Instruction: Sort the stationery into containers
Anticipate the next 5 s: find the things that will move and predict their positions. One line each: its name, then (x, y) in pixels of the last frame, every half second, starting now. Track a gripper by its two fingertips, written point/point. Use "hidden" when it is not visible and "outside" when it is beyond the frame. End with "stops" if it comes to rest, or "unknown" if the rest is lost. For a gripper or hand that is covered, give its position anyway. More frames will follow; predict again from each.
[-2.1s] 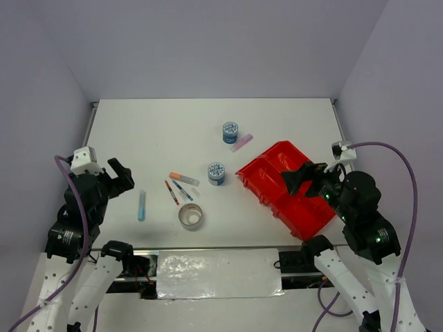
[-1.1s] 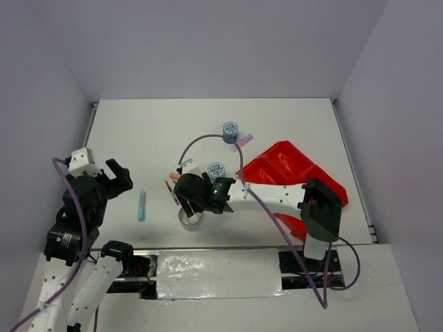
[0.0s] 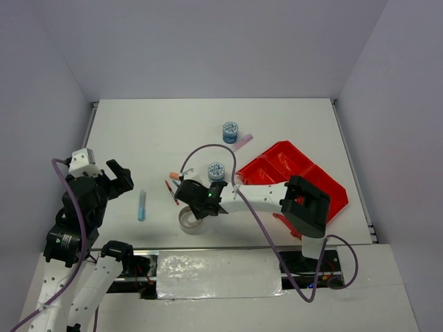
large clear tape roll: (192, 219) (228, 183) (264, 163) (275, 168) (271, 174) (269, 176) hidden hidden (269, 185) stops
small clear tape roll: (192, 219) (192, 219) (192, 219) (192, 219) (192, 219) (192, 219) (192, 219) (192, 219) (192, 219) (200, 210) (224, 184)
robot's right gripper: (200, 211)/(201, 211) (222, 178)/(223, 178) (298, 156)/(299, 156) (287, 172)/(288, 172) (284, 174)/(285, 174) (282, 177)/(282, 177) (277, 177)/(288, 179) (231, 177)/(246, 173) (199, 208)/(211, 201) (194, 217)/(204, 211) (202, 212)/(202, 212)

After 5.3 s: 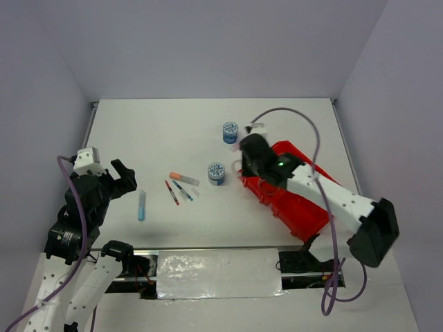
small clear tape roll: (239, 167) (273, 170) (269, 180) (269, 181) (269, 186) (269, 186) hidden hidden hidden hidden hidden
red pen: (172, 192) (172, 192) (172, 192) (172, 192) (172, 192) (172, 192) (172, 192) (172, 192) (171, 192) (168, 194) (161, 199)
robot's left gripper: (106, 177)/(132, 170) (106, 177)/(132, 170) (106, 177)/(132, 170) (106, 177)/(132, 170) (107, 177)/(132, 170) (113, 178)/(138, 170) (154, 194)/(176, 185) (158, 202)/(177, 195) (162, 200)/(176, 194) (165, 196)/(171, 193) (158, 199)/(159, 199)
robot's right gripper: (245, 167)/(245, 167) (279, 172)/(279, 172) (274, 180)/(274, 180) (273, 180)/(276, 180) (268, 177)/(279, 177) (242, 170)/(264, 164) (229, 192)/(250, 185) (227, 196)/(248, 189) (227, 198)/(248, 189) (223, 202)/(244, 192) (214, 204)/(234, 194)

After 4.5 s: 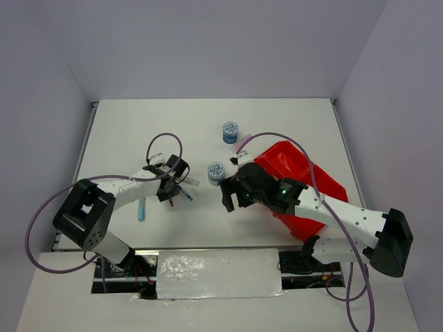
red pen: (168, 194) (162, 200) (142, 183) (132, 181) (133, 181) (134, 181) (133, 181) (133, 181) (131, 182) (131, 182) (159, 181)
clear pen cap: (183, 196) (183, 196) (183, 196) (183, 196) hidden hidden hidden hidden hidden hidden (204, 176)
robot's left gripper: (165, 196)/(171, 193) (160, 201)/(161, 201) (138, 177)/(138, 177) (130, 185)/(131, 185) (133, 184)/(134, 184) (133, 184)/(134, 184) (133, 184)/(133, 184) (132, 184)/(133, 184) (132, 184)/(132, 184) (131, 185)/(131, 185) (152, 182)/(153, 182)
robot's right gripper: (224, 201)/(244, 192) (216, 203)/(236, 194) (190, 191)/(198, 186) (196, 191)/(202, 187) (185, 195)/(192, 190) (180, 198)/(187, 193) (180, 200)/(186, 195) (177, 201)/(183, 196) (178, 201)/(178, 201) (182, 205)/(182, 205) (198, 184)/(198, 184)

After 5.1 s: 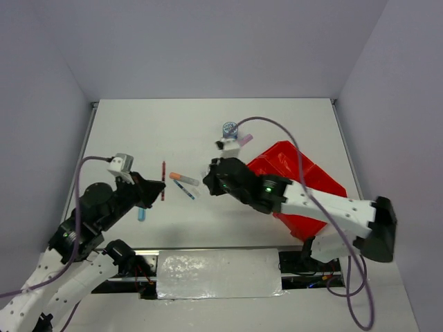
red pen: (163, 181) (204, 195) (204, 196) (203, 195) stops
clear pen cap: (204, 176) (230, 163) (211, 167) (208, 167) stops
robot's left gripper: (163, 183)/(164, 183) (203, 197)/(203, 198) (203, 199)/(203, 199) (202, 198)/(202, 198) stops
robot's right gripper: (206, 179)/(206, 179) (231, 165)/(231, 165) (212, 169)/(212, 169) (208, 170)/(208, 170) stops

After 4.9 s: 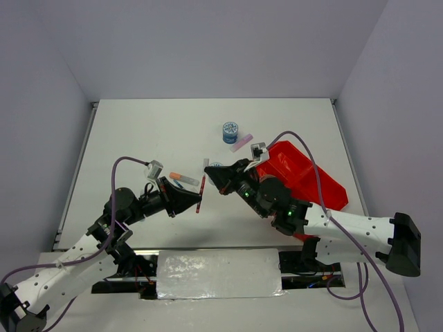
clear pen cap: (206, 165) (203, 169) (202, 169) (200, 169) (198, 171) (196, 171) (196, 172) (198, 173) (198, 173) (195, 183) (196, 185)
robot's left gripper: (199, 196)/(200, 196) (199, 195)/(199, 196) (198, 194)/(198, 194) (197, 192)/(197, 192) (196, 193)/(197, 194) (193, 193)/(193, 193) (195, 194)/(196, 195) (196, 195)/(197, 196) (195, 190)/(199, 206) (178, 170)/(188, 185) (190, 167)/(197, 177)
robot's right gripper: (207, 167)/(207, 167) (205, 171)/(205, 171) (204, 170)/(204, 170) (201, 171)/(201, 171) (198, 173)/(198, 173) (191, 186)/(195, 182) (190, 188)/(193, 185) (192, 187)/(193, 186) (191, 187)/(192, 186) (193, 197)/(194, 195) (194, 201)/(195, 200)

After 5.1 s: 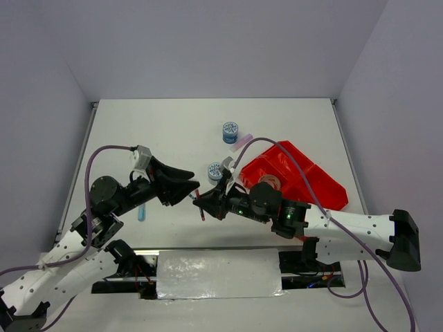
red pen: (199, 202) (199, 201) (199, 199) (196, 189) (200, 183) (201, 189) (200, 197) (198, 198) (198, 199) (204, 198) (210, 196)
clear pen cap: (196, 185) (195, 184) (194, 183) (190, 175) (193, 168) (192, 175) (190, 182) (189, 182) (189, 182) (195, 182) (202, 182)
robot's left gripper: (192, 173)/(198, 182) (196, 179)/(197, 182) (194, 180)/(195, 182) (191, 173)/(192, 175) (198, 171)/(200, 174) (193, 168)/(194, 170) (181, 175)/(192, 183) (184, 177)/(190, 183) (191, 181)/(191, 182) (195, 182)/(196, 183) (196, 180)/(198, 182)
robot's right gripper: (194, 199)/(195, 198) (194, 199)/(195, 197) (194, 195)/(195, 194) (190, 187)/(191, 185) (194, 182)/(195, 180) (194, 183)/(195, 181) (194, 195)/(195, 194) (191, 196)/(191, 195) (192, 195)/(193, 194) (196, 194)/(197, 193) (201, 193)/(203, 191)

